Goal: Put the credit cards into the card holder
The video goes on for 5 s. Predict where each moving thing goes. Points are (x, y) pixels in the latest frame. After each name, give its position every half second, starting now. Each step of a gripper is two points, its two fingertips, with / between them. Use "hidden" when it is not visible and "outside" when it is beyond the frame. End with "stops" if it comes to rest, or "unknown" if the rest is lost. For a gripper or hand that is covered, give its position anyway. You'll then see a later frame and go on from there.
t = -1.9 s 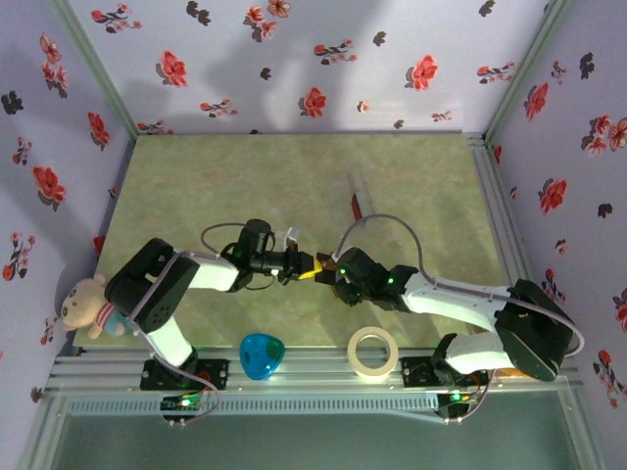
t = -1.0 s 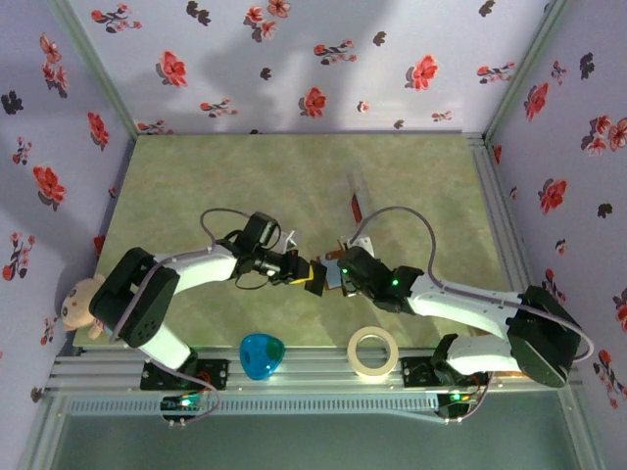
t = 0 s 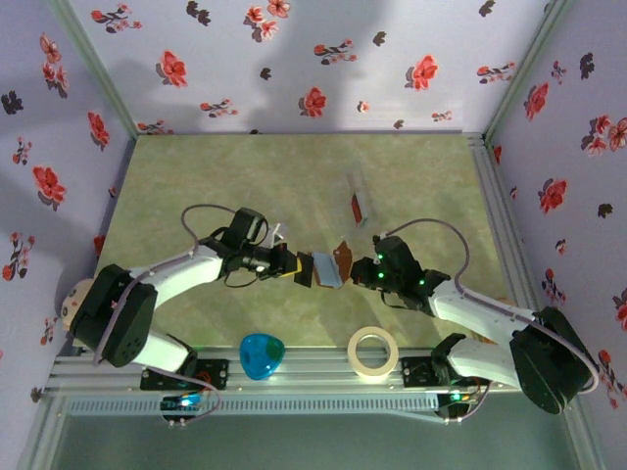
brown card holder: (331, 267) (328, 269) (326, 270) (324, 271) (321, 271) (312, 271) (310, 270) (308, 271) (308, 271) (301, 280) (299, 282)
black credit card: (304, 269) (301, 273) (296, 275) (293, 277) (297, 275) (305, 270) (302, 277) (301, 277) (300, 274) (292, 274) (289, 280)
robot's left gripper: (300, 268)/(300, 268) (298, 272)/(298, 272) (290, 273)/(291, 273) (290, 276)/(291, 276) (295, 276)/(295, 275) (303, 269)/(304, 269) (299, 277)/(299, 276) (298, 277)/(298, 277) (297, 274)/(298, 274) (289, 273)/(289, 273) (284, 279)/(285, 279)
robot's right gripper: (353, 270)/(353, 270) (351, 270)/(351, 270) (352, 273)/(352, 273) (352, 273)/(352, 273) (348, 272)/(348, 272) (331, 279)/(334, 280) (327, 272)/(342, 278) (321, 270)/(332, 272) (329, 278)/(334, 278) (322, 289)/(325, 289) (319, 289)/(324, 290)

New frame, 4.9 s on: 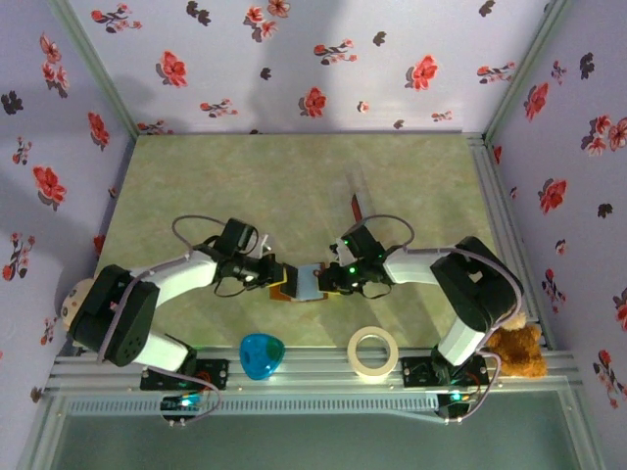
brown card holder: (299, 282) (298, 281) (298, 281) (297, 281) (296, 281) (295, 281) (290, 282) (291, 281) (289, 281) (286, 281) (283, 281)
robot's left gripper: (285, 279)/(286, 279) (286, 280)/(286, 280) (290, 282)/(290, 281) (292, 281)/(293, 281) (291, 279)/(291, 279) (289, 283)/(293, 280) (283, 286)/(289, 283) (292, 284)/(299, 281) (289, 283)/(299, 279) (285, 283)/(297, 280) (280, 278)/(292, 274)
robot's right gripper: (319, 289)/(324, 290) (318, 289)/(323, 290) (318, 289)/(323, 290) (315, 288)/(323, 290) (315, 288)/(323, 290) (316, 288)/(323, 290) (316, 288)/(323, 290) (317, 290)/(320, 290) (314, 292)/(315, 292) stops

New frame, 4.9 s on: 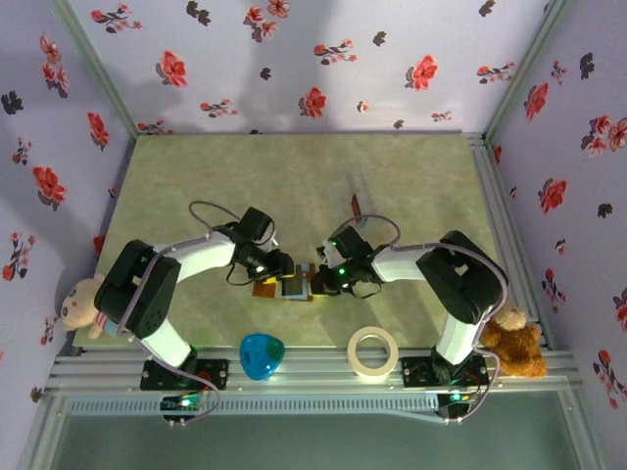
robot's right gripper: (311, 293)/(311, 293) (311, 293)/(311, 293) (307, 293)/(311, 293) (303, 291)/(313, 292) (316, 292)/(325, 293) (305, 287)/(312, 289) (304, 289)/(311, 292) (303, 286)/(309, 289) (303, 288)/(311, 291) (304, 288)/(310, 290) (304, 288)/(305, 289)

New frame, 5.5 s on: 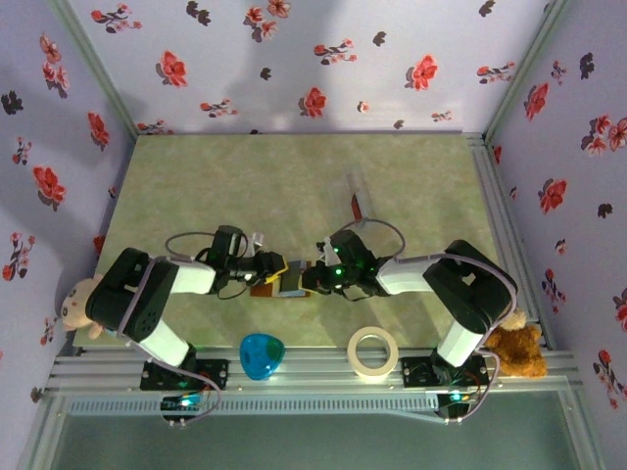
black credit card: (291, 276) (287, 277) (288, 278) (290, 277) (291, 277) (292, 276) (291, 275) (289, 275) (285, 274) (281, 273) (274, 274)
robot's left gripper: (282, 272)/(288, 266) (279, 272)/(286, 265) (275, 272)/(284, 265) (280, 272)/(280, 271) (280, 271)/(280, 271) (281, 270)/(281, 270) (281, 270)/(281, 270) (278, 271)/(279, 270) (268, 263)/(277, 256) (237, 274)/(249, 265) (245, 282)/(255, 274)
robot's right gripper: (300, 285)/(301, 285) (294, 280)/(297, 280) (292, 280)/(300, 282) (295, 282)/(303, 284) (295, 282)/(304, 284) (295, 282)/(305, 284) (298, 283)/(303, 284) (294, 282)/(298, 283) (294, 282)/(295, 282) (282, 276)/(288, 276) (271, 279)/(277, 279)

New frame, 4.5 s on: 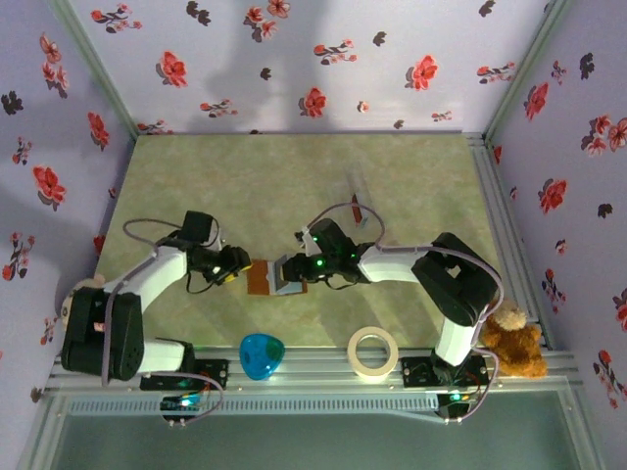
black credit card: (281, 273) (274, 274) (266, 274) stops
robot's left gripper: (237, 274)/(249, 265) (245, 282)/(255, 274) (253, 276)/(254, 276) (254, 275)/(255, 274) (254, 275)/(255, 274) (243, 275)/(253, 266) (239, 269)/(250, 259) (241, 271)/(248, 265) (235, 269)/(245, 261) stops
robot's right gripper: (283, 276)/(288, 276) (271, 279)/(277, 279) (262, 278)/(272, 279) (266, 285)/(286, 280) (267, 281)/(288, 271) (282, 279)/(302, 270) (325, 223)/(350, 218) (349, 203)/(373, 194) (360, 210)/(379, 198) (369, 203)/(373, 200) (364, 208)/(365, 208)

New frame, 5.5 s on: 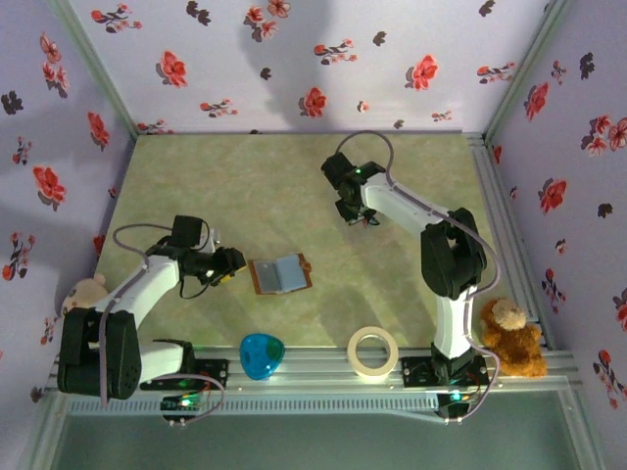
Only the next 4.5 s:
brown card holder: (280, 274) (280, 274) (280, 275) (285, 268) (289, 260) stops
black credit card: (266, 277) (266, 277) (266, 278) (271, 270) (276, 261) stops
red credit card: (361, 211) (360, 211) (359, 211) (333, 235) (307, 259) (298, 261) (301, 262) (297, 263) (294, 258) (292, 257)
robot's left gripper: (233, 273)/(245, 265) (241, 275)/(250, 267) (250, 280)/(254, 276) (261, 261)/(264, 259) (257, 260)/(264, 256) (262, 266)/(263, 265) stops
robot's right gripper: (361, 214)/(365, 212) (360, 211)/(360, 211) (357, 203)/(357, 203) (325, 246)/(325, 246) (309, 263)/(309, 263) (305, 261)/(305, 261) (309, 263)/(309, 263) (306, 264)/(306, 264) (302, 256)/(303, 257) (299, 258)/(301, 258)

